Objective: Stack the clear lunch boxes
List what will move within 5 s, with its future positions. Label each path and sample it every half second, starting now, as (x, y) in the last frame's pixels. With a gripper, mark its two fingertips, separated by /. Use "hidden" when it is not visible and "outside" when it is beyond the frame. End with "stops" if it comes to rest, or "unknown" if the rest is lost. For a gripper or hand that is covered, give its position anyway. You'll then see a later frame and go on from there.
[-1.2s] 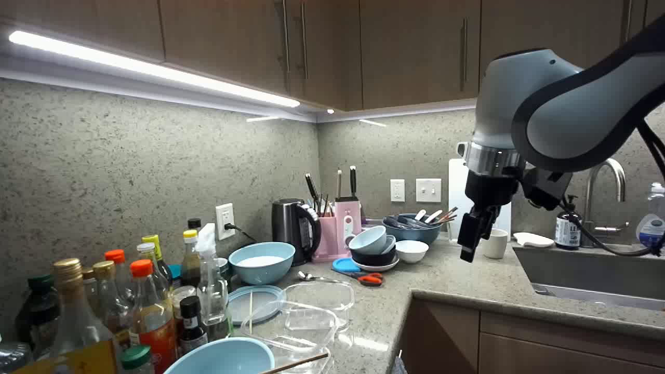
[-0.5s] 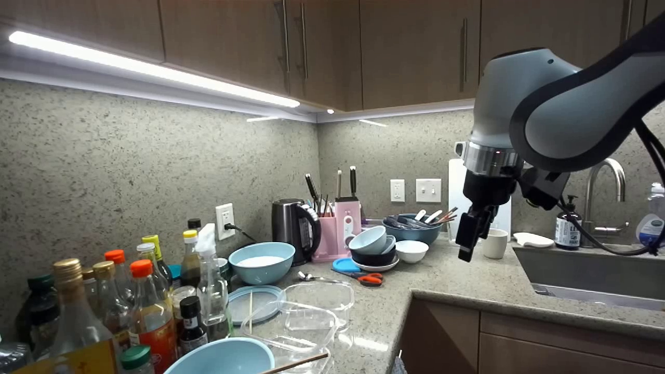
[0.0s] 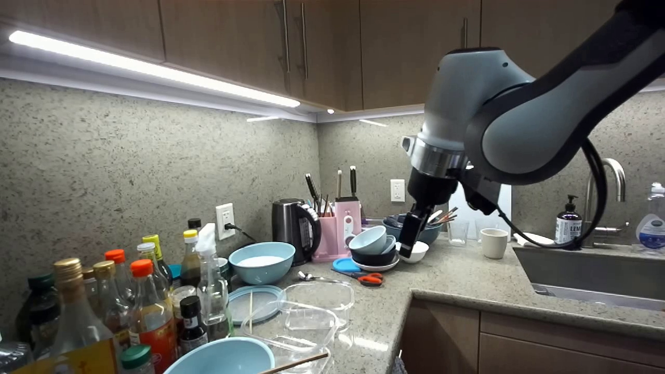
clear plastic lunch box: (316, 305) (316, 305) (316, 305) (316, 305) (316, 305) (316, 305) (316, 305) (316, 305) (315, 305) (310, 291) (307, 273)
gripper: (419, 231)/(405, 255) (415, 232)/(400, 254) (398, 260)/(393, 287) (370, 282)/(374, 308) (362, 290)/(368, 316) (344, 298)/(353, 322) (333, 302)/(343, 323) (341, 326)/(349, 342) (340, 327)/(342, 332) (334, 318)/(335, 319) (331, 291)/(332, 293)

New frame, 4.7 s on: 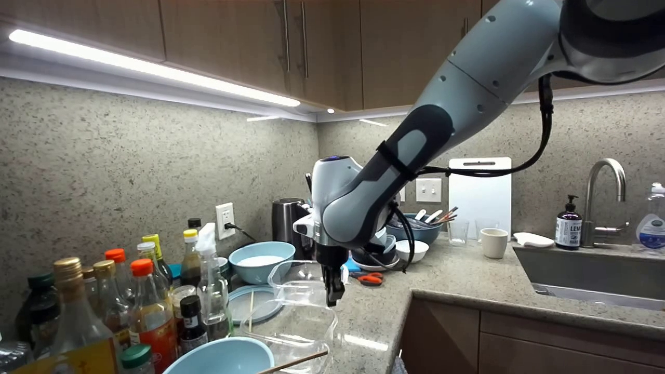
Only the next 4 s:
clear plastic lunch box: (308, 283) (305, 268) (288, 293) (296, 302) (297, 304) (278, 308) (278, 310) stops
gripper: (331, 305)/(332, 307) (332, 289)/(332, 291) (318, 317)/(319, 320) (324, 329)/(324, 331) (322, 331)/(322, 333) (300, 329)/(300, 331) (294, 313)/(294, 329) (288, 287)/(288, 315) (285, 259)/(284, 289)

